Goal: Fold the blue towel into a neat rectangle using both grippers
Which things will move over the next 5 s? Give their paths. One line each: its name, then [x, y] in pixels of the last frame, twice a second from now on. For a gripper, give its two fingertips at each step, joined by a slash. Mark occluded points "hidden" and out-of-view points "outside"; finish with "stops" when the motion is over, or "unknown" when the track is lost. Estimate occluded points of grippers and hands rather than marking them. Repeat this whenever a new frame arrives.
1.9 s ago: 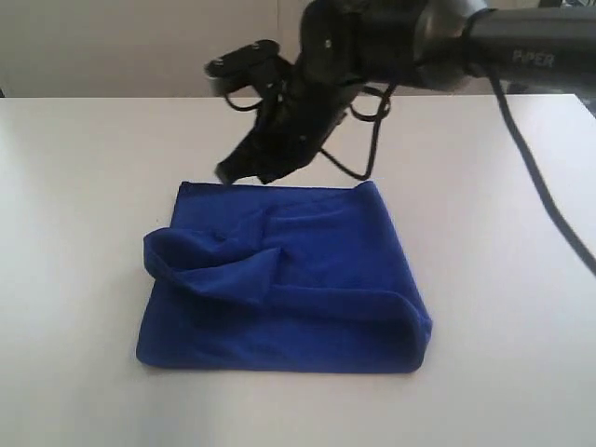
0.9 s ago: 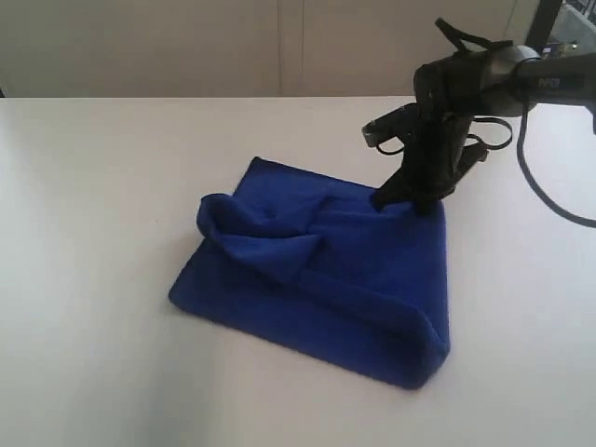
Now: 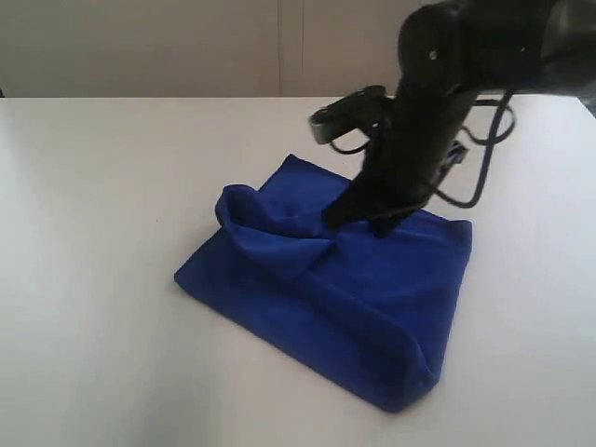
blue towel: [339, 277] [339, 277] [325, 280] [284, 270] [277, 264] [277, 264] [277, 264] [297, 251] [320, 239] [327, 237] [327, 237]
robot's right gripper: [377, 231]/[377, 230] [246, 297]/[246, 297] [202, 289]/[202, 289] [166, 229]/[166, 229] [246, 157]/[246, 157] [312, 153]/[312, 153] [315, 166]/[315, 166] [356, 170]/[356, 170] [404, 174]/[404, 174] [415, 147]/[415, 147] [409, 127]/[409, 127]

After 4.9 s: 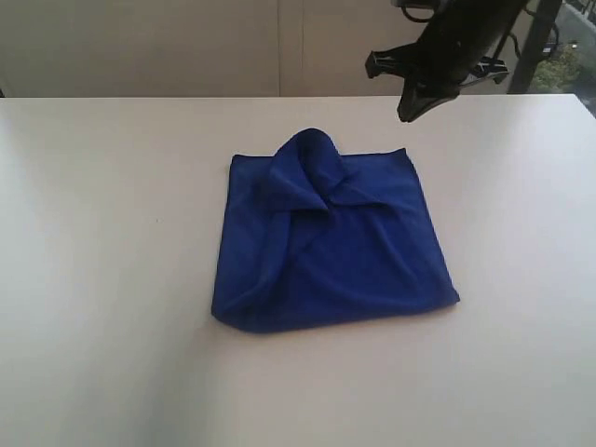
robot's left gripper: outside outside outside outside outside outside outside [136, 159]/[139, 158] [200, 168]/[203, 167] [204, 176]/[207, 175] [204, 176]/[207, 175]
robot's right gripper: [404, 115]/[404, 115] [447, 114]/[447, 114] [454, 135]/[454, 135] [454, 134]/[454, 134] [454, 134]/[454, 134] [454, 134]/[454, 134] [453, 132]/[453, 132] [395, 167]/[395, 167] [360, 156]/[363, 157] [354, 164]/[365, 168] [341, 171]/[358, 176]

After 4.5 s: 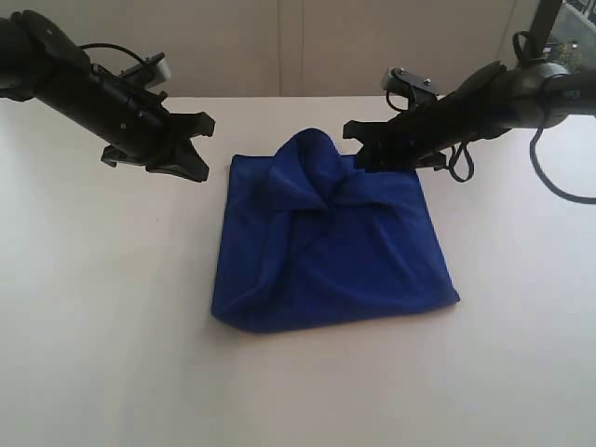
blue towel: [327, 237] [327, 237] [327, 237] [328, 234] [328, 234] [328, 234] [328, 234] [330, 229] [333, 221] [336, 214] [339, 220]
robot's left gripper: [204, 176]/[207, 175] [204, 176]/[207, 175] [204, 176]/[207, 175] [256, 189]/[258, 188] [261, 208]/[287, 195] [268, 208]/[292, 193] [277, 206]/[292, 196] [278, 194]/[280, 193] [249, 154]/[251, 153] [223, 137]/[225, 137] [174, 66]/[177, 66]
robot's right gripper: [354, 164]/[365, 168] [341, 171]/[358, 176] [346, 171]/[347, 171] [371, 126]/[371, 126] [372, 126]/[372, 126] [371, 127]/[372, 127] [371, 127]/[372, 127] [372, 127]/[372, 127] [409, 88]/[409, 88] [466, 69]/[467, 69] [538, 67]/[538, 66]

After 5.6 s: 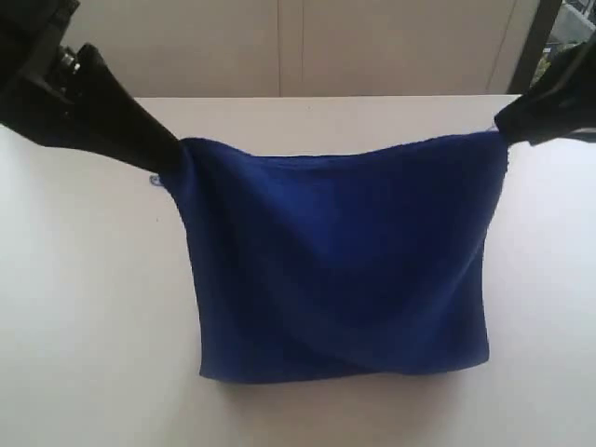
blue towel: [340, 256] [340, 241] [339, 226] [332, 212] [332, 207] [334, 206] [333, 211] [329, 200] [329, 202] [329, 207] [328, 209]
robot's left gripper: [162, 155]/[164, 156] [194, 136]/[196, 137] [184, 102]/[187, 104] [195, 96]/[198, 98] [204, 81]/[206, 83] [206, 72]/[209, 73] [214, 94]/[216, 95] [215, 65]/[218, 67] [218, 82]/[221, 84] [225, 87]/[228, 89] [227, 104]/[230, 105]
robot's right gripper: [510, 121]/[510, 121] [486, 131]/[486, 131] [498, 79]/[498, 79] [480, 84]/[480, 84] [465, 87]/[465, 86] [468, 53]/[469, 53] [449, 83]/[449, 83] [448, 57]/[448, 57] [451, 69]/[451, 69] [445, 80]/[445, 80] [439, 94]/[439, 94]

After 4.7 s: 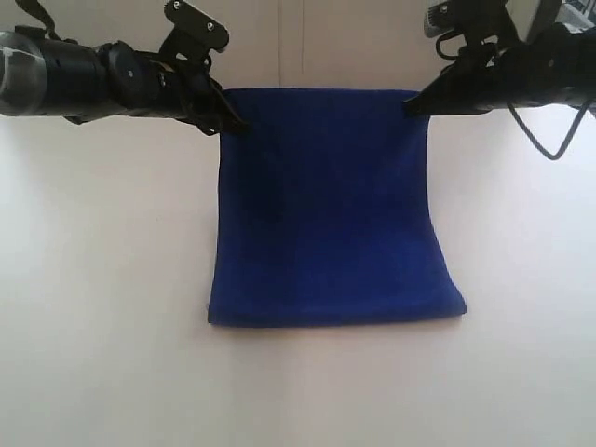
blue towel: [329, 211] [328, 208] [329, 215] [329, 214] [329, 213] [329, 218] [329, 224] [328, 228] [327, 232] stops
robot's left gripper: [226, 95]/[228, 97] [232, 84]/[234, 85] [237, 109]/[239, 110] [237, 107]/[240, 108] [236, 100]/[239, 101] [236, 117]/[238, 119] [234, 124]/[236, 125] [234, 127]/[236, 128] [222, 121]/[248, 132] [213, 121]/[239, 130] [210, 160]/[212, 160]
robot's right gripper: [441, 91]/[441, 91] [439, 86]/[440, 86] [440, 98]/[440, 98] [438, 100]/[438, 100] [436, 103]/[436, 103] [434, 114]/[434, 114] [431, 124]/[432, 124] [430, 129]/[431, 128] [423, 130]/[440, 124] [416, 139]/[429, 136] [443, 147]/[444, 147]

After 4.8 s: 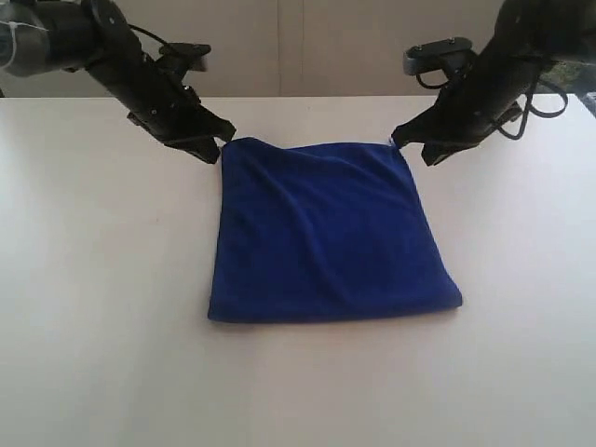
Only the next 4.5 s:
blue towel: [326, 235] [326, 235] [326, 235] [323, 236] [319, 238] [316, 239] [310, 244] stops
robot's left gripper: [216, 154]/[219, 154] [235, 182]/[238, 182] [239, 271]/[242, 271] [237, 299]/[240, 300] [234, 303]/[238, 304] [203, 313]/[206, 314] [194, 320]/[198, 321] stops
robot's right gripper: [426, 159]/[427, 159] [439, 179]/[439, 179] [420, 260]/[420, 260] [411, 292]/[411, 292] [446, 306]/[447, 306] [444, 306]/[444, 305] [445, 266]/[445, 266] [410, 172]/[410, 172] [373, 151]/[381, 151] [380, 152]/[389, 152]

